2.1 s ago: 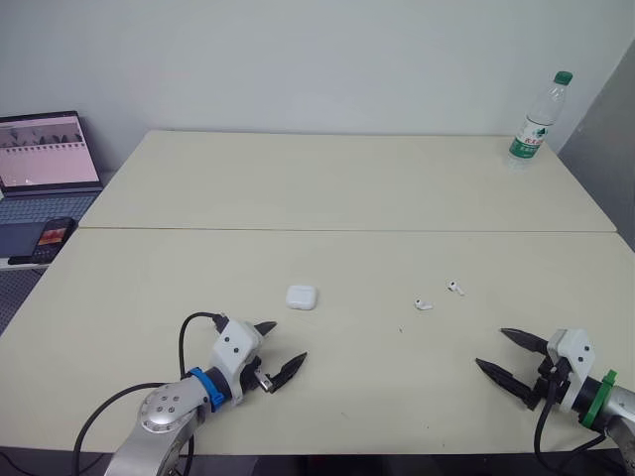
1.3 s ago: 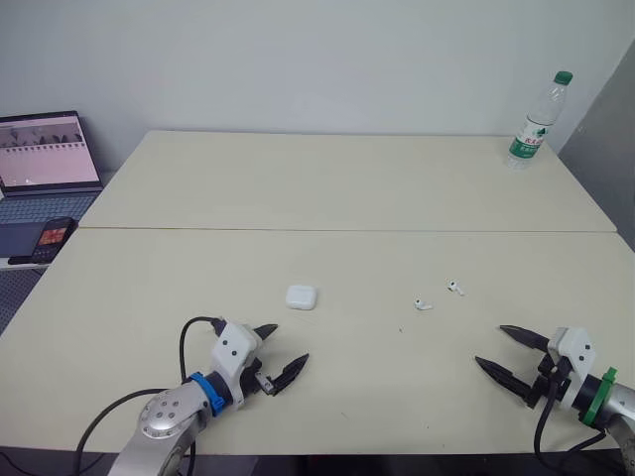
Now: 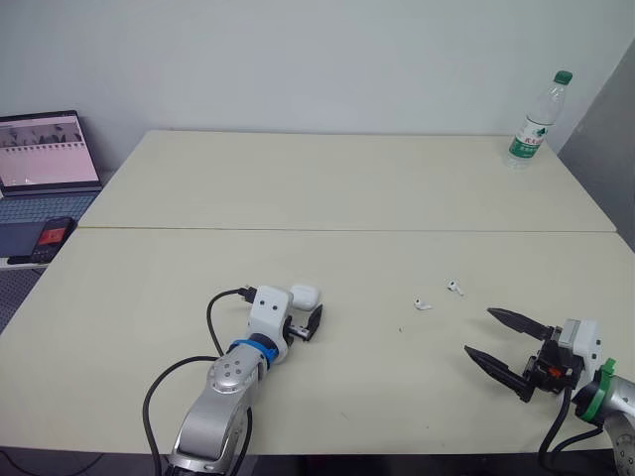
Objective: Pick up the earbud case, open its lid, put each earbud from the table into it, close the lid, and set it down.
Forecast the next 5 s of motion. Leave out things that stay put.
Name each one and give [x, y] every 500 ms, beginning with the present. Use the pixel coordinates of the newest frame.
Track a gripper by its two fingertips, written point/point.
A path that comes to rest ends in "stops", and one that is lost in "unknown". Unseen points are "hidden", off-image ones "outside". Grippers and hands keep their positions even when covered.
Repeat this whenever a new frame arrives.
white earbud case: [305, 297] [302, 296] [354, 252] [384, 238] [387, 239] [395, 242] [419, 258] [405, 299] [402, 307] stops
left gripper: [287, 294]/[322, 303] [288, 295]/[316, 301] [340, 245]/[369, 263] [370, 227]/[398, 253] [372, 227]/[399, 256] [367, 233]/[398, 266] [363, 271]/[384, 299] [385, 288]/[399, 323] [391, 295]/[401, 324] [393, 300]/[401, 319] [393, 300]/[400, 315]
right gripper: [487, 309]/[464, 346] [487, 305]/[463, 341] [438, 274]/[418, 286] [401, 251]/[390, 253] [394, 244]/[386, 243] [401, 248]/[394, 247] [429, 264]/[421, 267] [420, 294]/[410, 310] [417, 293]/[407, 316] [415, 283]/[405, 313] [415, 277]/[405, 310]

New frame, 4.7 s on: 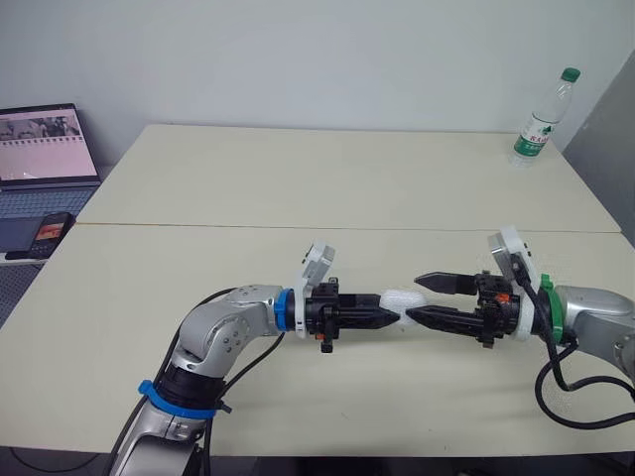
white earbud case: [402, 306] [401, 303] [397, 303] [358, 313] [352, 320] [353, 327] [355, 334] [355, 337] stops
white earbud: hidden hidden [424, 305] [424, 305] [445, 315] [472, 326] [498, 338] stops
left gripper: [394, 301]/[401, 317] [393, 298]/[400, 313] [389, 302]/[395, 317] [351, 312]/[359, 326] [344, 319]/[352, 333] [345, 326]/[352, 341] [346, 332]/[352, 349] [347, 334]/[353, 351] stops
right gripper: [414, 280]/[405, 311] [416, 276]/[405, 309] [436, 237]/[415, 260] [441, 277]/[420, 298] [458, 298]/[442, 316] [477, 315]/[469, 330] [496, 331]/[495, 344] [498, 328]/[497, 348] [500, 325]/[499, 351] [502, 321]/[501, 355] [498, 326]/[497, 348]

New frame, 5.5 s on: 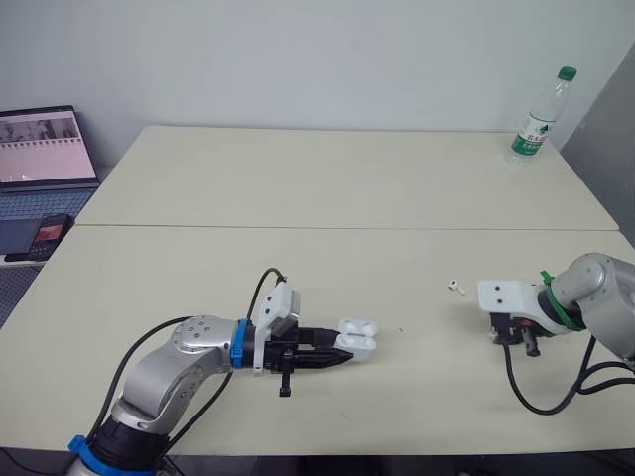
white earbud case: [356, 340] [373, 289] [391, 239] [400, 207] [400, 207] [400, 208] [400, 208] [401, 208] [390, 223] [378, 250] [382, 253]
white earbud: [496, 335] [460, 283] [424, 231] [399, 201] [395, 204] [395, 204] [395, 204] hidden [385, 224] [373, 252] [379, 256]
left gripper: [348, 337]/[354, 355] [366, 289]/[376, 302] [383, 241]/[398, 250] [393, 213]/[411, 219] [392, 214]/[409, 221] [393, 214]/[409, 222] [393, 214]/[409, 222] [393, 214]/[409, 221] [382, 227]/[397, 234] [370, 251]/[383, 260] [375, 256]/[387, 266]
right gripper: [494, 330]/[493, 341] [461, 278]/[457, 285] [427, 226]/[421, 229] [404, 197]/[396, 198] [399, 200]/[393, 202] [399, 200]/[392, 202] [401, 198]/[388, 201] [414, 194]/[383, 202] [449, 220]/[419, 235] [472, 265]/[446, 288] [464, 279]/[448, 295]

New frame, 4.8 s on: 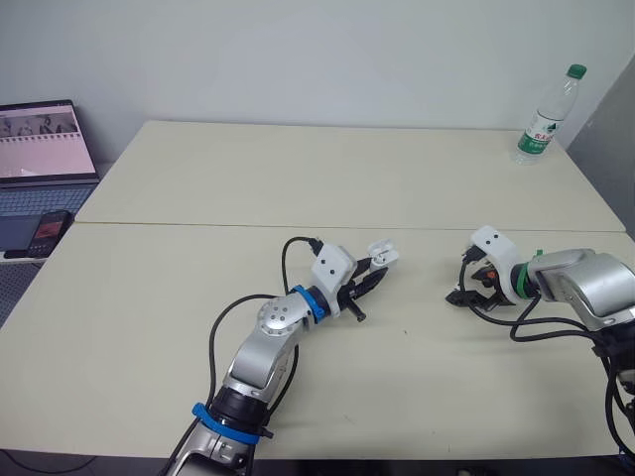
white earbud: [455, 288] [462, 295] [485, 329] [515, 358] [518, 361] [489, 344] [449, 321] [442, 314] [446, 314] [460, 325] [486, 342]
right gripper: [468, 275]/[444, 298] [463, 290]/[456, 299] [481, 322]/[480, 336] [503, 345]/[514, 368] [508, 337]/[521, 382] [512, 344]/[517, 375] [508, 348]/[510, 358] [486, 328]/[483, 340] [453, 302]/[437, 319] [461, 320]/[459, 329] [487, 330]/[490, 346]

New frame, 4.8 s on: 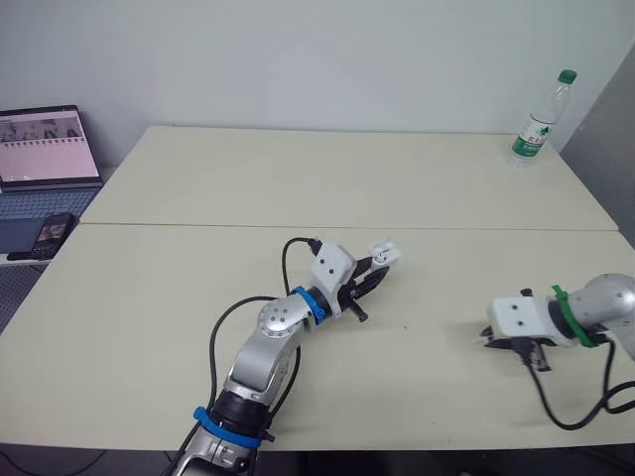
white earbud: [481, 340] [494, 345] [508, 349] [513, 350] [513, 349] [513, 348] [514, 347] [515, 346] [518, 348] [525, 352] [530, 355]
right gripper: [480, 334]/[484, 346] [498, 325]/[498, 345] [515, 315]/[512, 344] [522, 314]/[517, 344] [522, 317]/[515, 343] [521, 322]/[513, 343] [519, 328]/[512, 344] [517, 334]/[510, 345] [522, 338]/[513, 348] [536, 337]/[523, 354] [541, 344]/[522, 361]

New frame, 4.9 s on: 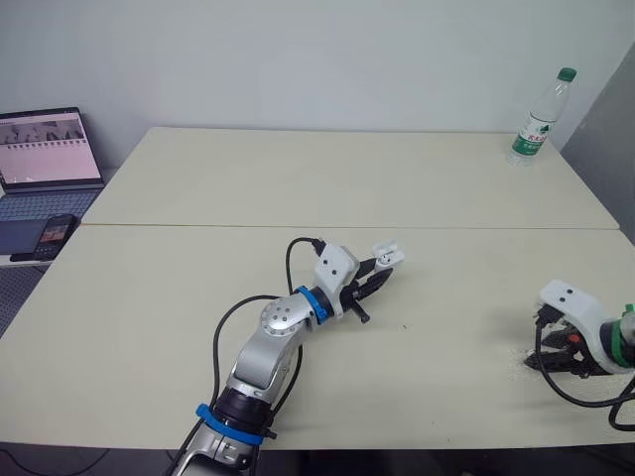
white earbud: [530, 355] [530, 355] [537, 355] [534, 351] [533, 347] [534, 347] [534, 347] [534, 347] [534, 348] [517, 327] [471, 273]
left gripper: [380, 258]/[393, 268] [380, 259]/[393, 269] [380, 259]/[393, 269] [379, 258]/[392, 268] [379, 258]/[392, 268] [379, 256]/[392, 266] [379, 256]/[393, 266] [378, 257]/[391, 266] [377, 257]/[390, 266] [380, 254]/[393, 263] [386, 248]/[401, 257]
right gripper: [541, 343]/[523, 362] [541, 345]/[520, 359] [540, 349]/[533, 358] [531, 346]/[534, 355] [525, 344]/[539, 354] [538, 330]/[548, 357] [534, 331]/[532, 361] [530, 335]/[526, 359] [529, 340]/[528, 356] [512, 323]/[511, 334] [469, 269]/[465, 278]

